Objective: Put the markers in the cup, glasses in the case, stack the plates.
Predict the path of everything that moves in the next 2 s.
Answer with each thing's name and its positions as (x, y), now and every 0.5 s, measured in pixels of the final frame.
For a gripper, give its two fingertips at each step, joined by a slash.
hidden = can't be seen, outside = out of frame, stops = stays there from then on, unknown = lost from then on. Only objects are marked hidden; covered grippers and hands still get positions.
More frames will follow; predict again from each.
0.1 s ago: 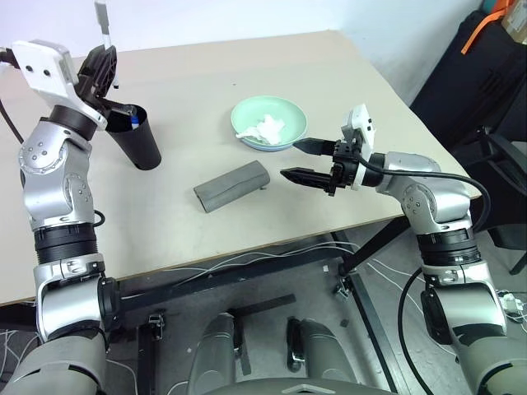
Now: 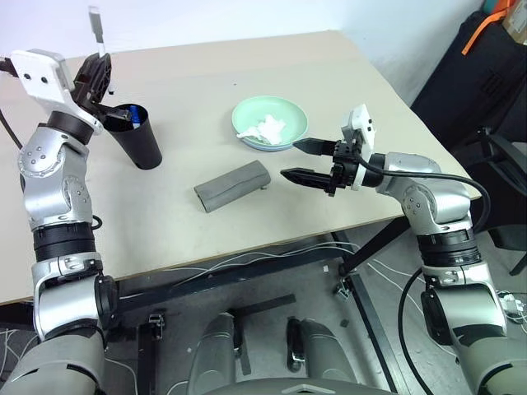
white marker with grey cap: (102, 51) (118, 89) (134, 127) (143, 138) (145, 138)
left gripper: (98, 53)/(109, 54) (100, 65)/(116, 67) (102, 76)/(123, 80) (111, 104)/(142, 117) (129, 141)/(158, 163)
right gripper: (293, 144)/(280, 172) (298, 146)/(284, 175) (303, 149)/(289, 178) (308, 149)/(294, 177) (312, 150)/(298, 176)

